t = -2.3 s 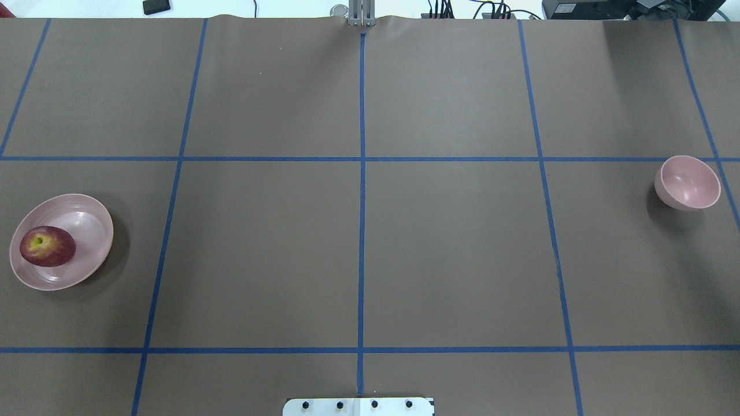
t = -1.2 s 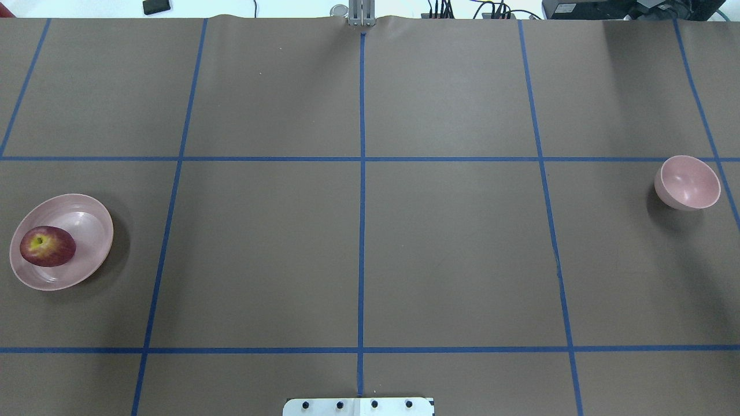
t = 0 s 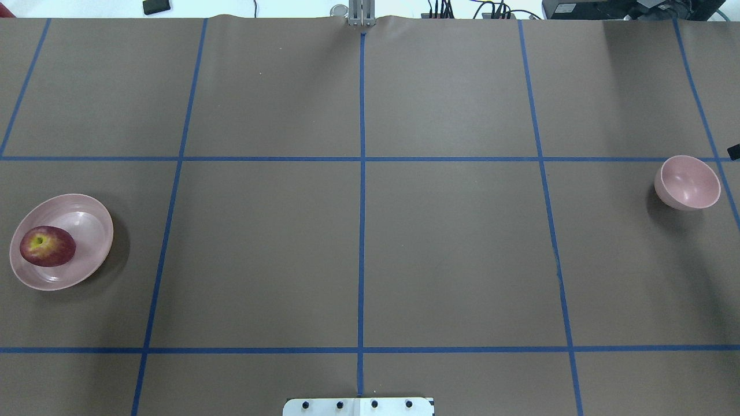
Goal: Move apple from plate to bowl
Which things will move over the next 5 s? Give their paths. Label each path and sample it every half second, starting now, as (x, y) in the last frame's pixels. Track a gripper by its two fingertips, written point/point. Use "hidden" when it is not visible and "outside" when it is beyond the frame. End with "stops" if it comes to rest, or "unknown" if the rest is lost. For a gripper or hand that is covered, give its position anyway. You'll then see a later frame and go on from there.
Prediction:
small pink bowl: (687, 183) (687, 183) (687, 183) (687, 183) (687, 183) (686, 184) (683, 186) (566, 149) (453, 131) (359, 133) (362, 143)
right gripper: (730, 155)/(739, 163) (728, 158)/(739, 166) (714, 157)/(739, 165) (692, 159)/(734, 156) (695, 174)/(736, 171) (698, 183)/(733, 181) (699, 184)/(721, 183) (585, 152)/(597, 154) (474, 138)/(481, 142) (378, 143)/(387, 148) (381, 151)/(392, 157)

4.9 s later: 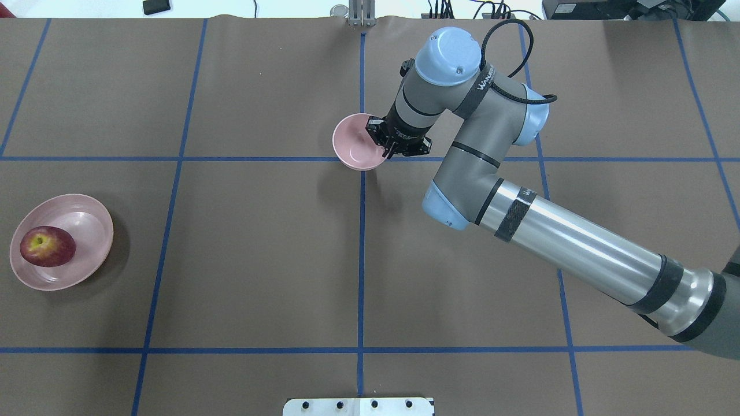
red apple: (47, 246) (47, 246) (47, 246) (47, 246) (47, 246) (47, 246) (47, 246) (47, 246) (48, 246) (98, 211) (183, 173)
left gripper: outside outside (13, 217)/(1, 217) (47, 235)/(17, 235) (56, 238)/(23, 240) (56, 235)/(22, 238) (60, 238)/(24, 242) (65, 240)/(25, 246) (68, 243)/(27, 248) (118, 203)/(73, 208) (204, 162)/(158, 170)
right gripper: (382, 151)/(390, 156) (378, 151)/(399, 160) (487, 131)/(532, 149) (553, 157)/(598, 171) (558, 163)/(603, 177) (560, 165)/(605, 178) (593, 165)/(638, 175) (626, 164)/(671, 172) (656, 162)/(700, 169) stops

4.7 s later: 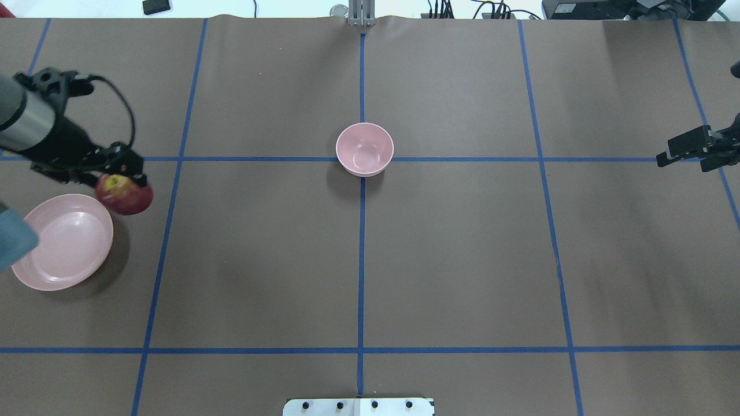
red apple: (124, 192) (242, 155) (353, 117) (362, 132) (366, 144) stops
left gripper: (145, 181)/(98, 187) (263, 143)/(218, 153) (375, 105)/(332, 116) (383, 120)/(341, 129) (388, 132)/(346, 139) (389, 129)/(345, 135) (315, 129)/(264, 140) (206, 144)/(151, 143) outside outside outside
right gripper: (659, 162)/(703, 169) (662, 165)/(707, 172) (664, 169)/(709, 176) (662, 168)/(707, 175) (661, 167)/(706, 174) (660, 167)/(704, 174) (661, 164)/(706, 172) (690, 156)/(721, 165) (738, 143)/(739, 154) outside outside

